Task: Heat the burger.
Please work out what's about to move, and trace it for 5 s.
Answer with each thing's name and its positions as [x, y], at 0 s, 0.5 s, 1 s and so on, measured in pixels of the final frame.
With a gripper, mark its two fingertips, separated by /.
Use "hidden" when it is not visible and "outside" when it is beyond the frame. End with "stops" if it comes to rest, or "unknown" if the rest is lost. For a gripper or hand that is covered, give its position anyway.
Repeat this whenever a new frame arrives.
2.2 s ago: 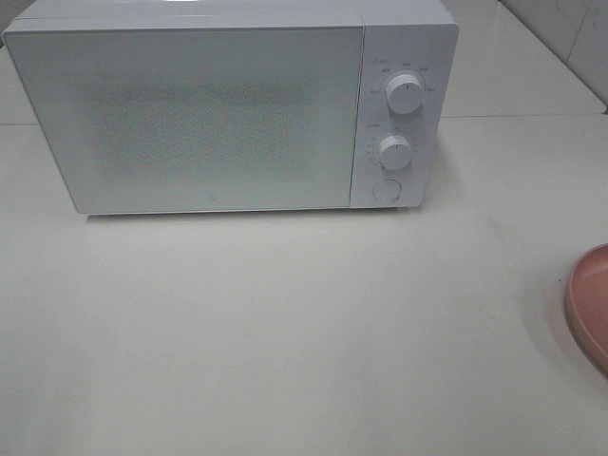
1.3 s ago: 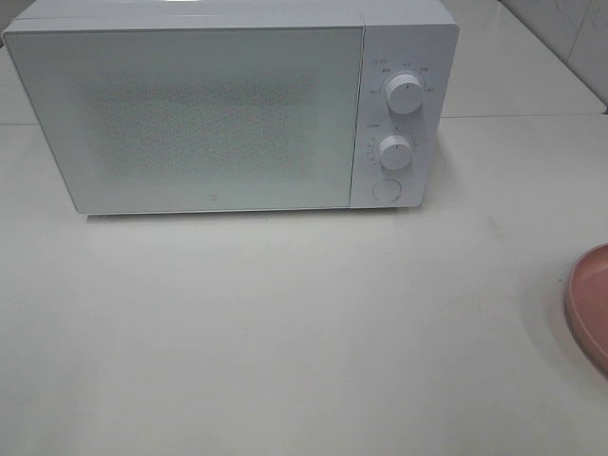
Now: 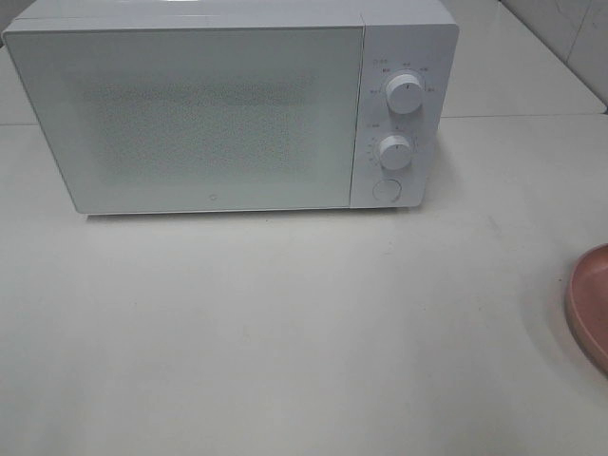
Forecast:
black robot gripper: outside outside [582, 70]/[591, 68] [503, 108]/[510, 105] [436, 145]/[444, 142] [401, 166]/[409, 165] [391, 184]/[397, 182] [395, 205]/[396, 200] [396, 224]/[396, 218] [393, 238]/[393, 233] [391, 210]/[391, 204]

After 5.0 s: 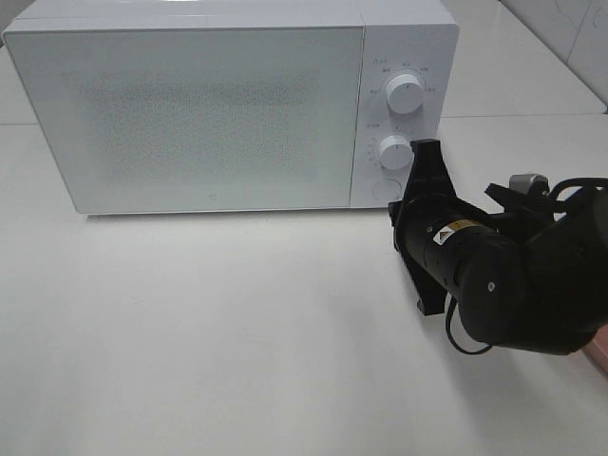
white microwave door: [195, 120] [195, 120] [195, 120] [195, 120] [195, 120] [195, 121] [175, 150] [142, 194] [127, 203] stops
black robot gripper: [391, 210]/[391, 204] [390, 199]/[390, 193] [387, 193]/[387, 187] [385, 192]/[385, 187] [385, 193]/[385, 187] [384, 191]/[384, 185] [382, 190]/[382, 184] [382, 190]/[382, 184] [384, 186]/[384, 180] [395, 199]/[394, 194] [413, 209]/[409, 204]

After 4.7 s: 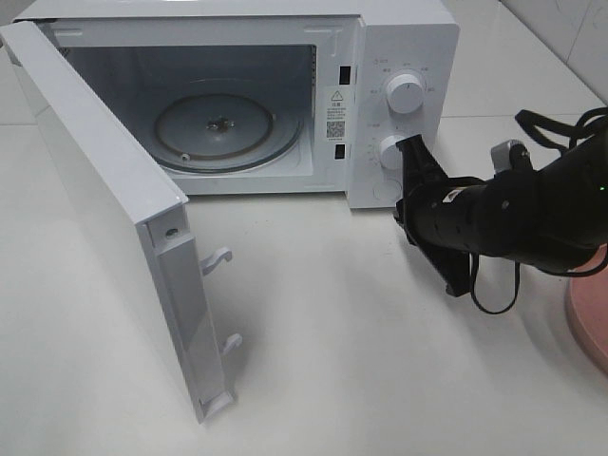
black robot gripper: [399, 210]/[397, 204] [422, 208]/[416, 203] [454, 242]/[447, 239] [537, 267]/[463, 283] [602, 286]/[521, 312] [606, 305]/[529, 328] [606, 314]/[533, 334] [605, 320]/[536, 334] [586, 322]/[560, 330] [583, 322]/[570, 330] [600, 310]/[596, 315]

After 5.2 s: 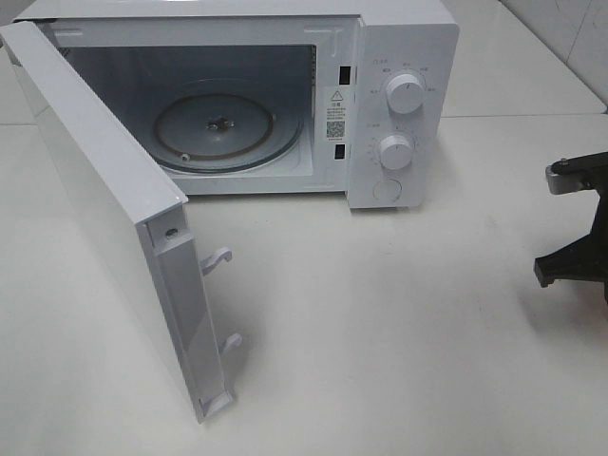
pink plate: hidden hidden hidden hidden [595, 297] [577, 297] [560, 294] [534, 281] [499, 269] [444, 250] [381, 248]
burger: hidden hidden hidden hidden hidden hidden hidden [567, 240] [515, 225] [448, 201] [376, 195]
black robot gripper: [606, 304]/[606, 308] [606, 309]/[606, 313] [606, 314]/[606, 319] [606, 317]/[606, 324] [606, 323]/[604, 330] [590, 336]/[582, 344] [564, 337]/[558, 346] [537, 327]/[532, 337] [508, 315]/[505, 326] [469, 296]/[466, 308] [427, 294]/[425, 305]

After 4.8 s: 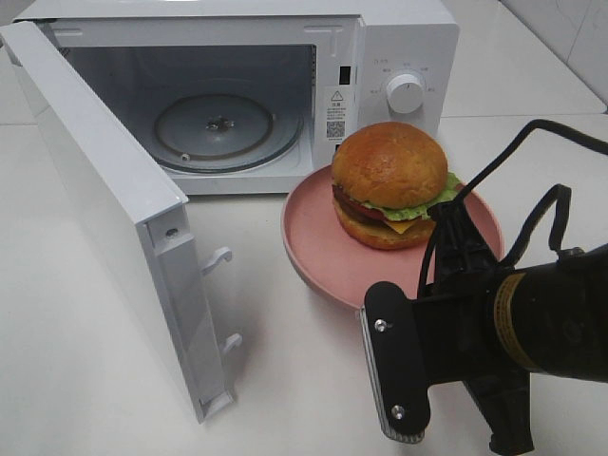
pink plate: [392, 237] [365, 265] [357, 240] [326, 255] [301, 246] [280, 215] [259, 184] [245, 174] [230, 163] [223, 157] [227, 149]
burger: [392, 185] [352, 209] [344, 185] [310, 198] [287, 186] [272, 160] [256, 134] [238, 127] [220, 120] [211, 114] [217, 105]
black robot gripper: [433, 285]/[431, 296] [418, 307]/[416, 318] [413, 276]/[411, 288] [396, 287]/[394, 298] [377, 275]/[376, 286] [345, 242]/[344, 253] [313, 209]/[313, 219] [296, 195]/[295, 206] [278, 182]/[277, 192] [265, 175]/[264, 184] [257, 169]/[256, 178]

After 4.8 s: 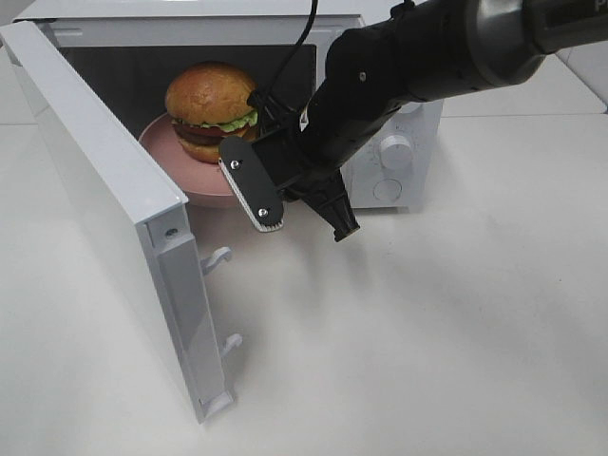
pink plate: [226, 157] [227, 141] [226, 134] [225, 135] [230, 131] stops
burger: [215, 112] [221, 97] [221, 92] [222, 95] [234, 92] stops
black robot gripper: [260, 176]/[259, 185] [253, 161]/[252, 170] [244, 155]/[243, 164] [239, 154]/[238, 166] [239, 149]/[239, 168] [254, 145]/[255, 179] [270, 141]/[271, 191] [291, 138]/[292, 202] [345, 144]/[344, 208] [399, 149]/[397, 213] outside

